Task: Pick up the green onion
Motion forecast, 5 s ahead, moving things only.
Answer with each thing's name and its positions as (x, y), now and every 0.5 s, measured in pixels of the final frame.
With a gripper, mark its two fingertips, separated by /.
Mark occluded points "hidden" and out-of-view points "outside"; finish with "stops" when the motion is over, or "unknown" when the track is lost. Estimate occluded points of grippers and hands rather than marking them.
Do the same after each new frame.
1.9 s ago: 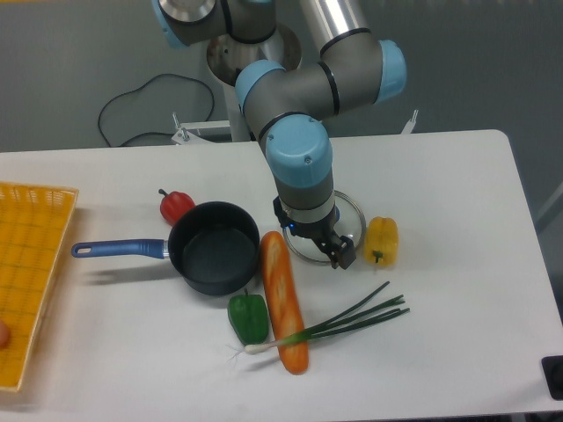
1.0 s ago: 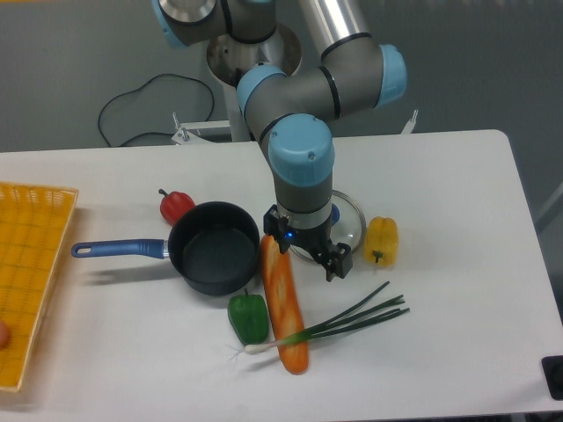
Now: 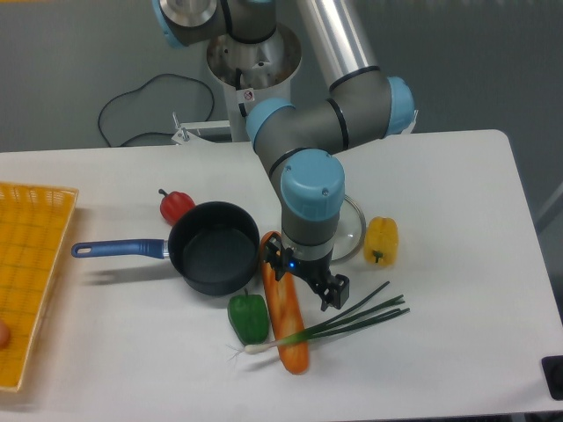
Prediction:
gripper: (329, 305)/(286, 279) (324, 318)/(281, 291) (319, 335)/(279, 305) (315, 340)/(280, 305) (313, 342)/(277, 307) (314, 350)/(279, 315) (310, 353)/(275, 318) (306, 366)/(272, 330) (301, 362)/(272, 331) (297, 362)/(270, 332) (293, 361)/(269, 335)

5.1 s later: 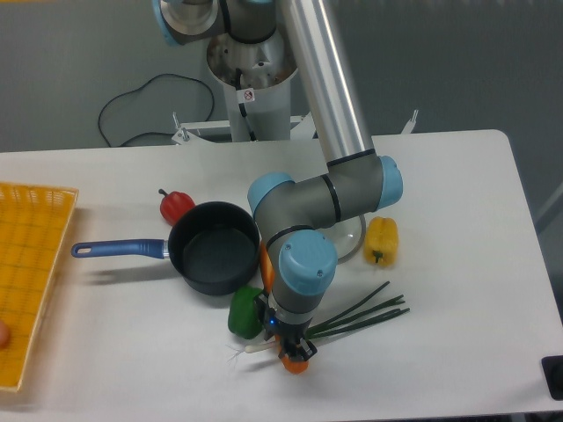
gripper: (292, 360)/(271, 336) (286, 355)/(276, 344) (290, 355)/(281, 346) (296, 347)/(285, 338) (293, 337)/(274, 321) (308, 347)/(269, 314) (312, 355)/(273, 322) (320, 366)/(282, 334) (317, 367)/(281, 336) (314, 369)/(281, 341) (309, 365)/(283, 343)

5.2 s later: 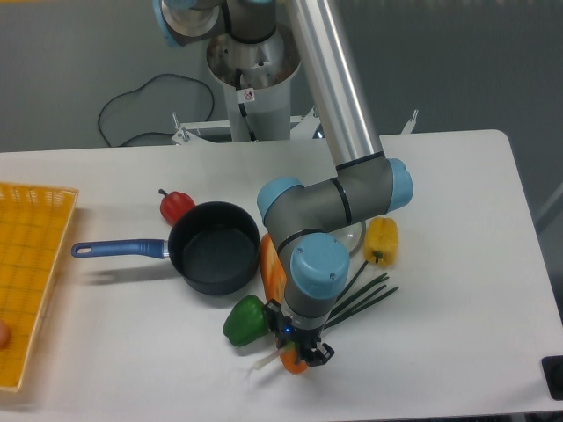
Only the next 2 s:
green onion: (327, 320) (325, 321) (311, 317) (297, 313) (286, 309)
gripper: (305, 363)/(285, 347) (294, 355)/(294, 355) (298, 354)/(298, 354) (290, 348)/(290, 348) (262, 342)/(262, 342)

